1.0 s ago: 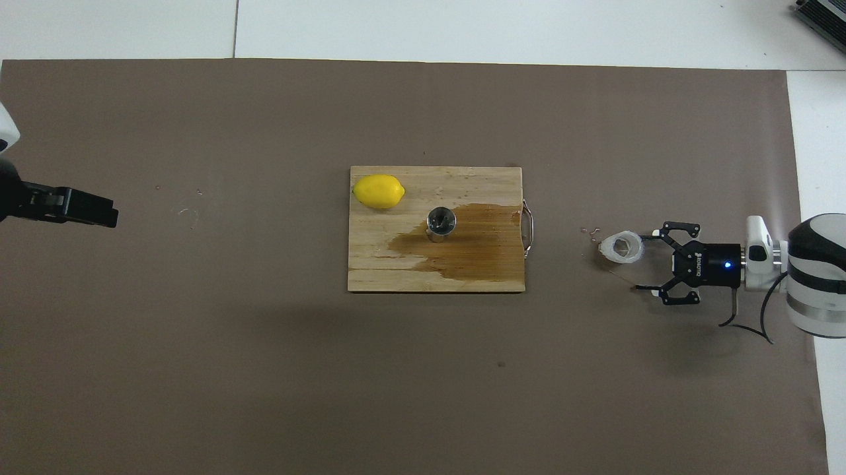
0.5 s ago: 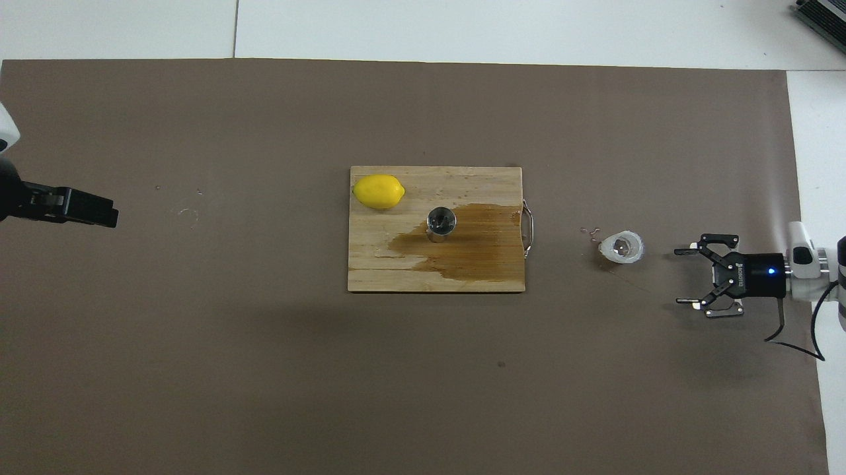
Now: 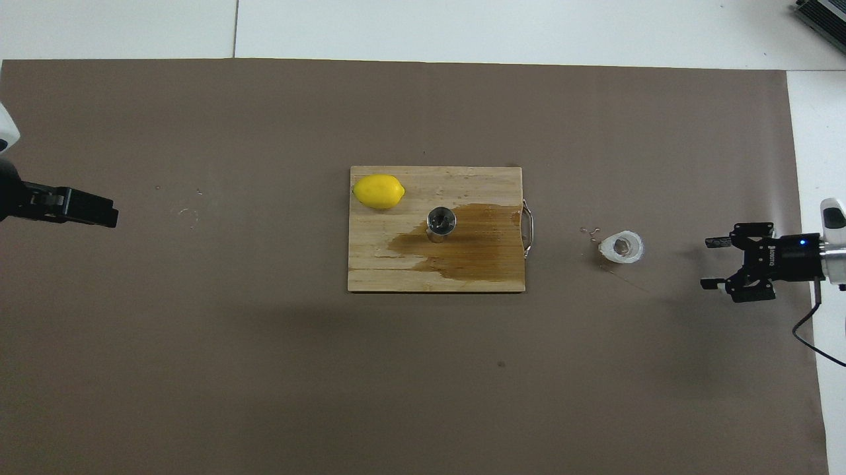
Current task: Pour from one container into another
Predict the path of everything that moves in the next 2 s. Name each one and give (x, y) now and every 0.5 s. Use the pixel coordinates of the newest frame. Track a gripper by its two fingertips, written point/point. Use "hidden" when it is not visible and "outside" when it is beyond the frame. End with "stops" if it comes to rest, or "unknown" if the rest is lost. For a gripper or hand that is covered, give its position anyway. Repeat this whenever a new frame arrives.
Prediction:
robot's right gripper: (708, 243)/(703, 281) (718, 259)/(702, 282) (721, 263)/(686, 275) (701, 261)/(653, 268) (701, 257)/(645, 260)

